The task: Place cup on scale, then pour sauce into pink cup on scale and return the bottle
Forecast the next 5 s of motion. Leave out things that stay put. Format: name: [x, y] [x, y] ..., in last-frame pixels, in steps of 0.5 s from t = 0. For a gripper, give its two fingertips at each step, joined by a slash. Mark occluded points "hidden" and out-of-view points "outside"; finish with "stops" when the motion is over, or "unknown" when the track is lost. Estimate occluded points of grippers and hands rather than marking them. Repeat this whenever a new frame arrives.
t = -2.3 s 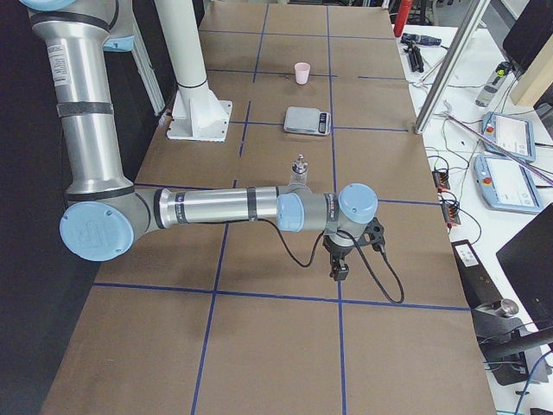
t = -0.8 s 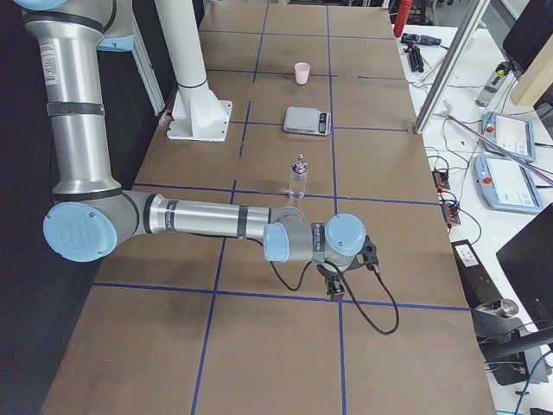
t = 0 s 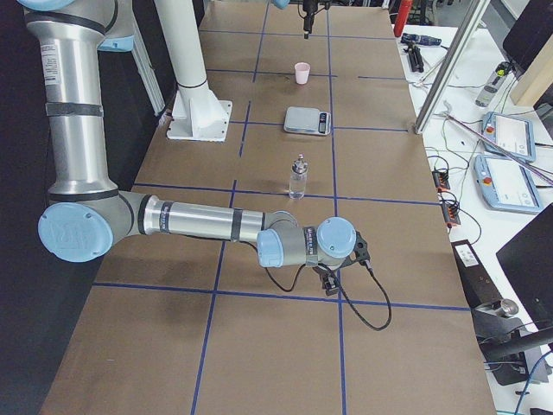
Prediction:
pink cup: [302, 73] [302, 73] [302, 73] [302, 73] [303, 74] [308, 78] [306, 90] [305, 98] [304, 104] [302, 111] [302, 111]
robot's left gripper: [309, 40]/[306, 44] [307, 58]/[305, 64] [306, 60]/[304, 67] [304, 65]/[302, 72] [301, 73]/[301, 74] [307, 75]/[307, 76] [305, 87]/[305, 87] [305, 98]/[305, 99] [302, 104]/[302, 104] stops
robot's right gripper: [315, 257]/[325, 285] [315, 256]/[325, 284] [315, 256]/[325, 284] [315, 256]/[325, 284] [315, 256]/[325, 284] [314, 251]/[324, 279] [315, 247]/[325, 275] [315, 247]/[325, 274] [314, 245]/[324, 273] stops

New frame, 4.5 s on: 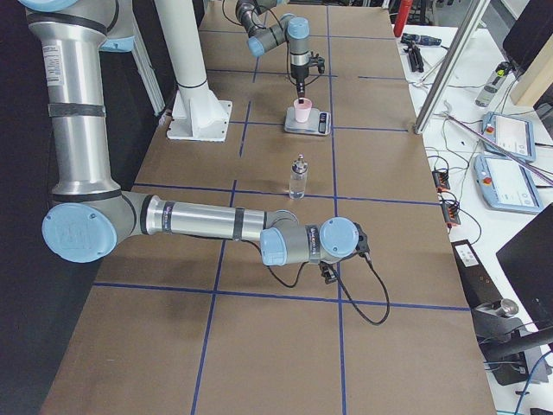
robot's left gripper: [301, 105]/[301, 105] [301, 104]/[302, 105] [308, 84]/[309, 87] [308, 76]/[309, 79] stops
robot's right gripper: [314, 244]/[324, 272] [314, 242]/[324, 269] [313, 221]/[324, 247] [299, 193]/[309, 217] [277, 182]/[284, 204] [278, 165]/[281, 186] [280, 166]/[282, 186] [285, 170]/[286, 189] [291, 172]/[292, 190] [294, 171]/[294, 190] [297, 173]/[297, 192]

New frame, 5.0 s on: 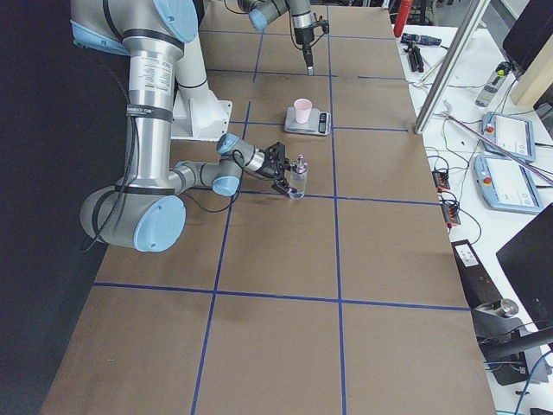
clear glass sauce bottle: [298, 178] [298, 178] [298, 178] [298, 178] [299, 177] [302, 163] [306, 147] [309, 132] [312, 119] stops
robot's left gripper: [310, 74]/[311, 78] [310, 74]/[311, 78] [310, 75]/[311, 78] [311, 74]/[312, 78] [311, 74]/[312, 78] [311, 74]/[312, 78] [312, 66]/[312, 70] [313, 59]/[313, 63] [311, 55]/[311, 58] stops
robot's right gripper: [297, 174]/[297, 192] [298, 179]/[298, 197] [300, 178]/[300, 195] [301, 177]/[301, 193] [303, 177]/[303, 190] [305, 175]/[305, 187] [308, 158]/[311, 168] [313, 137]/[316, 143] [315, 129]/[319, 131] [315, 130]/[320, 129] [316, 131]/[322, 127]

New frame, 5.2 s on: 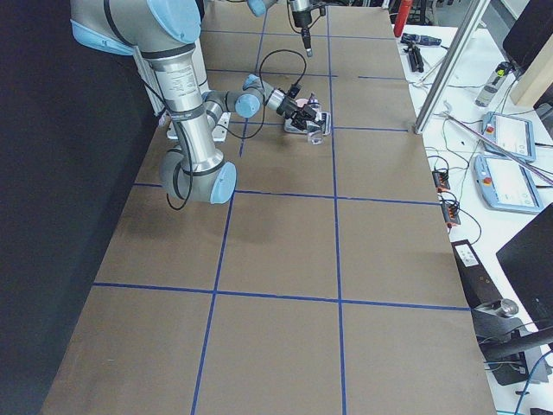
clear glass sauce bottle: [314, 121] [315, 122] [316, 122] [316, 120] [317, 118] [318, 114] [319, 111] [319, 108] [319, 104] [316, 102] [313, 100]
robot's right gripper: [316, 132]/[322, 126] [318, 133]/[324, 124] [318, 132]/[324, 121] [320, 130]/[326, 117] [322, 127]/[328, 113] [323, 125]/[328, 110] [323, 123]/[328, 108] [324, 117]/[329, 101] [324, 114]/[330, 99] [321, 118]/[327, 106] [318, 119]/[323, 113]

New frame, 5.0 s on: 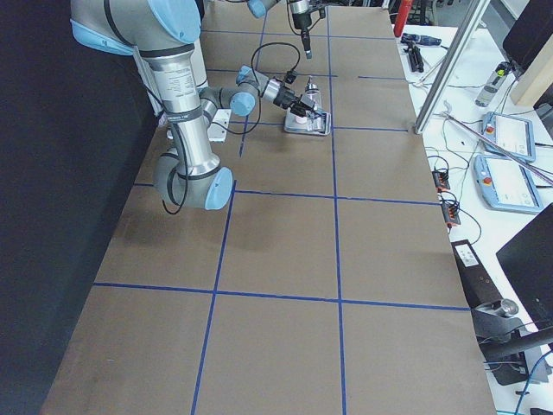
clear glass sauce bottle: [313, 100] [312, 118] [312, 135] [311, 152] [309, 161] [307, 166] [304, 171] [302, 172] stops
robot's right gripper: [317, 119]/[323, 114] [313, 114]/[316, 121] [316, 125]/[314, 137] [317, 154]/[314, 166] [315, 169]/[311, 180] [314, 173]/[310, 184] [310, 174]/[306, 186] [307, 175]/[302, 187] [306, 176]/[302, 188] [304, 172]/[298, 188] [293, 169]/[288, 185]

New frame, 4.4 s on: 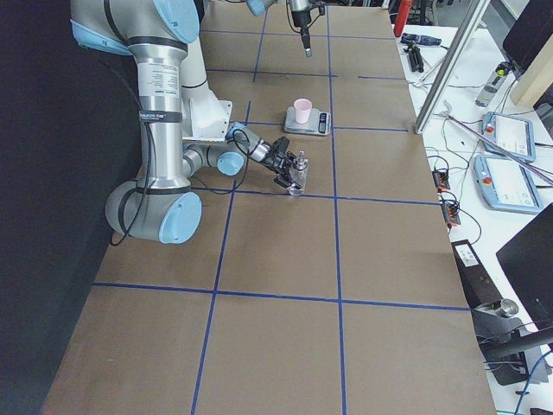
robot's left gripper: [309, 56]/[309, 60] [309, 56]/[309, 60] [309, 56]/[309, 60] [310, 55]/[309, 60] [320, 43]/[317, 49] [335, 24]/[331, 30] [339, 6]/[335, 12] outside outside outside outside
robot's right gripper: [305, 174]/[300, 188] [297, 169]/[292, 186] [281, 169]/[277, 186] [273, 179]/[269, 195] [273, 195]/[272, 209] [278, 209]/[281, 223] [292, 224]/[297, 245] [316, 234]/[327, 259] [311, 245]/[322, 272] [310, 247]/[320, 275] [308, 250]/[319, 278]

